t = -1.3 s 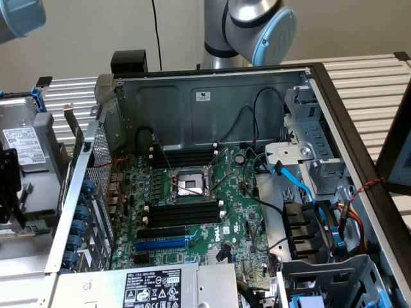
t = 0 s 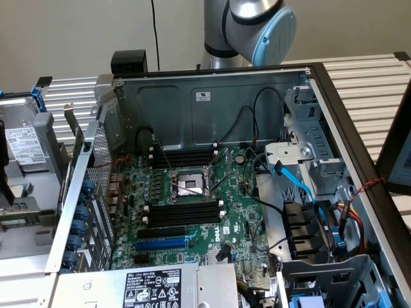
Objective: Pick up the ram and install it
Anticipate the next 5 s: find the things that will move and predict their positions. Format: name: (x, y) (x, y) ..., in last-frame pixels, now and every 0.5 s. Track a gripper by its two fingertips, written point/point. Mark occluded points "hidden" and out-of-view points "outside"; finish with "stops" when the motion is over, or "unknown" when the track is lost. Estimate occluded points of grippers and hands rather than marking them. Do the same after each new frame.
green RAM stick: (0, 207) (0, 195) (0, 183) (0, 171) (0, 159) (0, 147) (0, 136) (0, 124) (0, 114) (0, 108) (0, 103)

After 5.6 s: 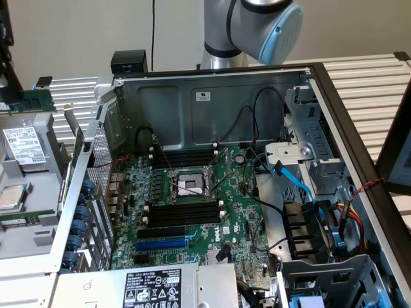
green RAM stick: (2, 103) (18, 102) (33, 102) (47, 103) (63, 102) (79, 101) (97, 101) (114, 100) (131, 98) (146, 96) (152, 91)
black two-finger gripper: (12, 104)/(14, 101) (29, 103)/(31, 100) (44, 103)/(46, 100) (58, 103)/(60, 100) (76, 103)/(78, 99) (93, 102)/(95, 98) (110, 101)/(112, 98) (128, 100)/(129, 97) (144, 99)/(146, 96) (160, 96)/(161, 92) (165, 91)/(167, 88)

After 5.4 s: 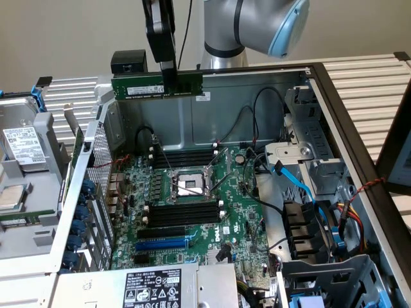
green RAM stick: (157, 87) (159, 90) (161, 93) (161, 94) (170, 107) (170, 107) (171, 109) (171, 114) (172, 119) (173, 124) (173, 128)
black two-finger gripper: (170, 87)/(171, 84) (171, 90)/(173, 88) (173, 93)/(174, 90) (173, 94)/(174, 92) (182, 106)/(182, 103) (182, 106)/(182, 104) (182, 109)/(183, 107) (183, 114)/(184, 111) (184, 118)/(184, 116) (184, 123)/(185, 121) (185, 127)/(186, 124)

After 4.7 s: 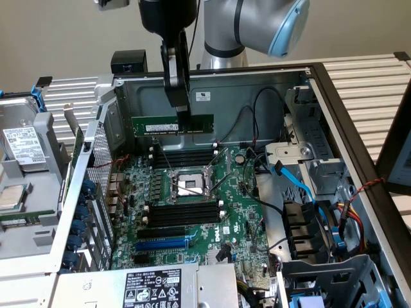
green RAM stick: (173, 126) (174, 130) (175, 137) (176, 142) (177, 147) (178, 151) (178, 156) (178, 161) (179, 165) (180, 169) (180, 173)
black two-finger gripper: (184, 125)/(185, 123) (185, 130)/(186, 127) (186, 136)/(187, 133) (187, 141)/(188, 139) (187, 146)/(188, 143) (188, 150)/(188, 147) (188, 155)/(189, 152) (189, 160)/(189, 158) (189, 165)/(190, 162) (189, 169)/(190, 166) (189, 172)/(190, 170)

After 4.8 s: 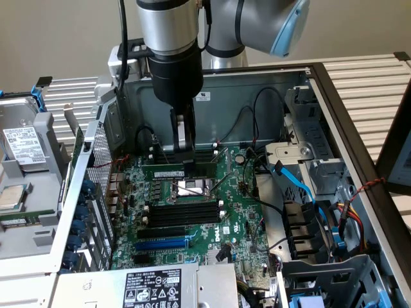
green RAM stick: (180, 172) (180, 174) (180, 177) (180, 181) (181, 185) (182, 187) (182, 190) (183, 192) (183, 194) (183, 197) (183, 199)
black two-finger gripper: (189, 171)/(190, 169) (189, 174)/(190, 171) (190, 177)/(190, 174) (190, 181)/(191, 178) (191, 184)/(191, 181) (191, 186)/(192, 184) (192, 189)/(193, 186) (193, 191)/(193, 189) (193, 193)/(193, 191) (193, 195)/(193, 193) (193, 198)/(193, 195)

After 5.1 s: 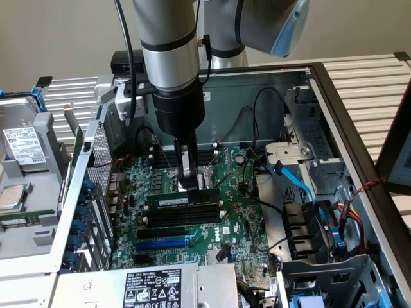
green RAM stick: (183, 200) (183, 201) (183, 202) (184, 204) (184, 205) stops
black two-finger gripper: (193, 198)/(193, 196) (193, 200)/(193, 197) (193, 201)/(194, 199) (193, 202)/(194, 200) (193, 204)/(194, 201) (193, 205)/(194, 202) stops

